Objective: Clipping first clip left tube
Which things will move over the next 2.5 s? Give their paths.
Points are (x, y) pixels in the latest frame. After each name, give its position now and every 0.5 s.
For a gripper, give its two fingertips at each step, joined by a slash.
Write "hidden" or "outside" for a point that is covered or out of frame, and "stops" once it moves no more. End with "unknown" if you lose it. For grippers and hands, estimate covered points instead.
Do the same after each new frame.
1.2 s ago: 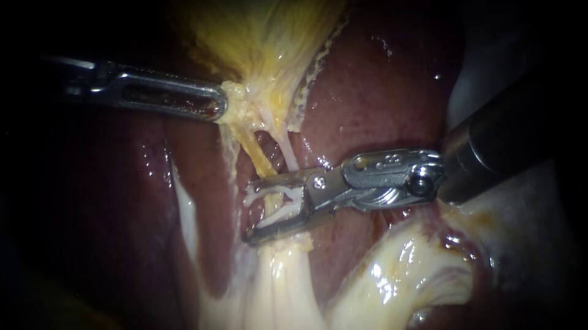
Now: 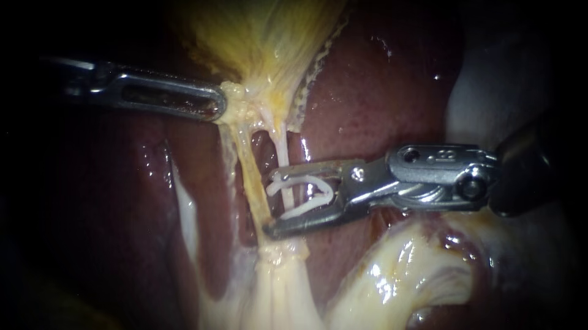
white surgical clip: (301, 195) (297, 196) (283, 203) (261, 231) (251, 250) (249, 252)
yellowish tissue tube: (252, 182) (251, 182) (250, 184) (247, 188) (244, 192) (244, 193)
right gripper: (272, 174)/(266, 232) (268, 178)/(263, 230) (253, 189)/(250, 236) (229, 217)/(228, 267) (219, 236)/(220, 282) (214, 251)/(214, 271)

